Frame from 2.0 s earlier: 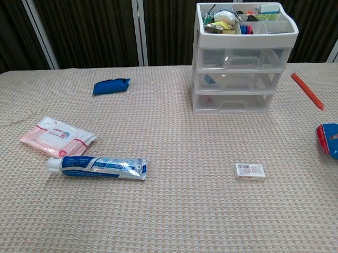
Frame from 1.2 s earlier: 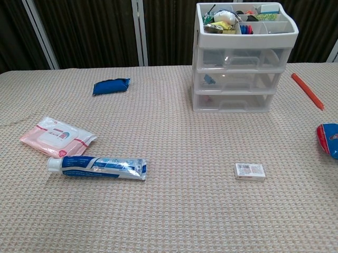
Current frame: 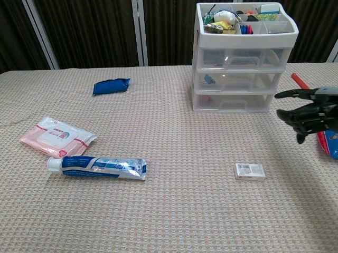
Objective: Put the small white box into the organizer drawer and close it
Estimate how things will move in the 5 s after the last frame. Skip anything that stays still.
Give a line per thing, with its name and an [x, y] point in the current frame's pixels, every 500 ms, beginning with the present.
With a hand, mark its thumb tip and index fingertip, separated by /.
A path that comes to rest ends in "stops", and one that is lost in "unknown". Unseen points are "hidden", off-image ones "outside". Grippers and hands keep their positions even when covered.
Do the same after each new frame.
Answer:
clear plastic drawer: [236, 77] [236, 77] [236, 77] [236, 77] [236, 77] [235, 77] [233, 78] [230, 82] [229, 86] stops
white desktop organizer: [240, 58] [240, 58] [240, 58] [240, 58] [240, 58] [240, 58] [238, 58] [234, 59] stops
five-fingered robot hand: [278, 111]/[275, 96] [238, 108]/[240, 99] [228, 97]/[230, 92] [226, 93]/[229, 89] [231, 92]/[230, 88] [229, 90]/[226, 87] [224, 91]/[221, 89] [220, 97]/[216, 96] [216, 105]/[212, 103] [223, 105]/[219, 101] [247, 94]/[242, 87]

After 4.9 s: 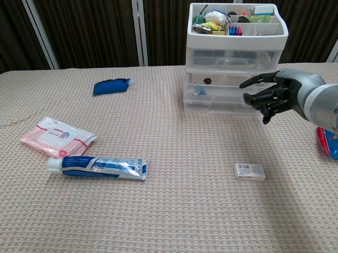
clear plastic drawer: [229, 87] [229, 87] [229, 87] [229, 87] [229, 91] [229, 97] stops
five-fingered robot hand: [245, 95]/[240, 87] [259, 91]/[253, 89] [256, 85]/[253, 76] [258, 91]/[254, 84] [260, 98]/[255, 97] [261, 108]/[256, 102] [262, 130]/[262, 102] [282, 178]/[271, 140] [269, 183]/[262, 157] [260, 182]/[255, 163] [258, 177]/[254, 163]

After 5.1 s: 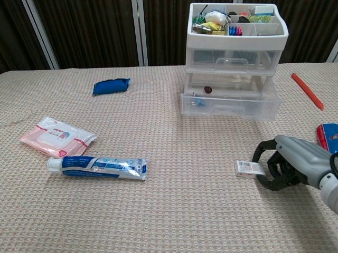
small white box: [250, 169] [241, 150] [241, 75] [241, 91] [241, 98] [241, 98] [241, 98] [241, 95] [240, 84] [238, 80] [240, 80]
clear plastic drawer: [230, 98] [230, 98] [230, 98] [230, 98] [230, 98] [230, 98] [230, 98] [230, 96] [230, 86] [229, 79] [232, 79]
five-fingered robot hand: [257, 176]/[254, 163] [249, 157]/[245, 144] [248, 83]/[247, 71] [254, 86]/[253, 63] [255, 105]/[243, 73] [268, 139]/[233, 106] [268, 156]/[222, 130] [259, 153]/[217, 129] [263, 139]/[225, 115] [268, 125]/[234, 102] [275, 122]/[241, 99]

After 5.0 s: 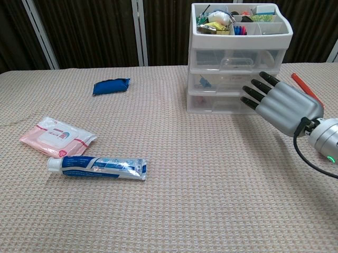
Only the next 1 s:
five-fingered robot hand: [275, 122]/[241, 99] [283, 126]/[248, 82] outside

